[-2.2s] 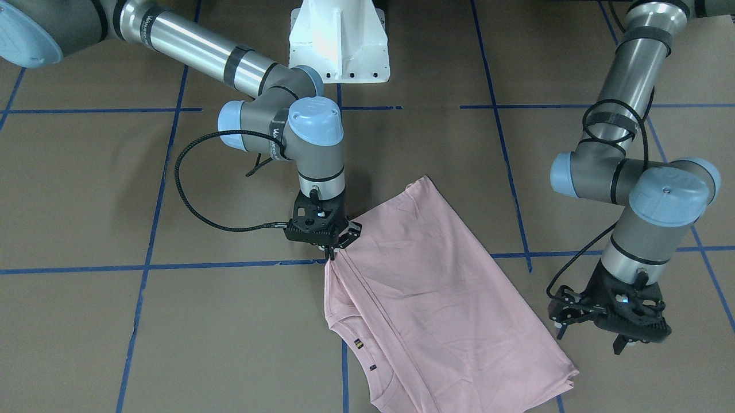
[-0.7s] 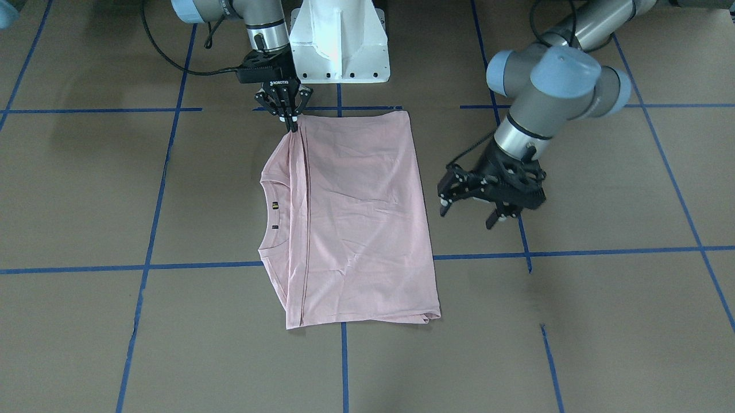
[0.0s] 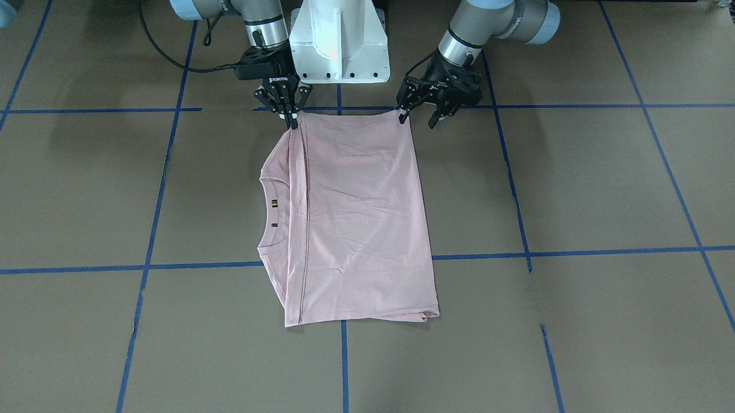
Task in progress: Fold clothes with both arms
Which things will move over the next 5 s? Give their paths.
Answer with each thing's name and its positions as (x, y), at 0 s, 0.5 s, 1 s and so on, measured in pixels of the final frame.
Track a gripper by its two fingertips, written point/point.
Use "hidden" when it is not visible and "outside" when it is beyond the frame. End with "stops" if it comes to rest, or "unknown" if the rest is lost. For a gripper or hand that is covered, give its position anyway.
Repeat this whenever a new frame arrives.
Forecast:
pink T-shirt: (349, 221) (349, 221) (349, 221) (349, 221) (349, 221) (347, 191) (345, 157) (345, 164) (346, 174) (346, 179) (346, 184)
robot's left gripper: (431, 127)/(400, 122) (413, 113)/(395, 111) (411, 116)/(394, 115) (409, 117)/(392, 116) (402, 118)/(398, 117) (397, 102)/(397, 102) (386, 37)/(386, 37) (389, 46)/(388, 46) (398, 99)/(397, 99) (422, 172)/(412, 171) (485, 234)/(443, 227)
robot's right gripper: (294, 128)/(293, 128) (294, 128)/(293, 128) (295, 128)/(293, 128) (295, 128)/(293, 128) (295, 128)/(293, 128) (292, 125)/(290, 125) (283, 75)/(281, 75) (288, 79)/(286, 79) (287, 140)/(285, 140) (301, 214)/(289, 212) (287, 284)/(246, 279)

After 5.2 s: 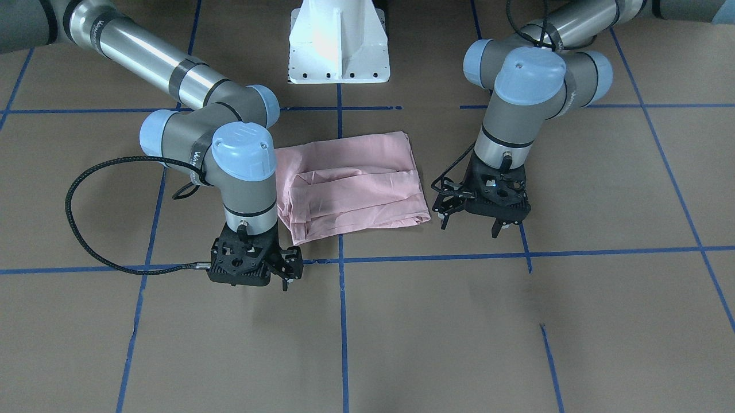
robot's left gripper: (491, 235)/(444, 227) (491, 231)/(444, 222) (512, 222)/(464, 209) (643, 223)/(587, 204) outside/(729, 174) outside outside stops
robot's right gripper: (285, 287)/(238, 282) (276, 278)/(228, 275) (193, 251)/(139, 255) (9, 226)/outside outside outside outside stops

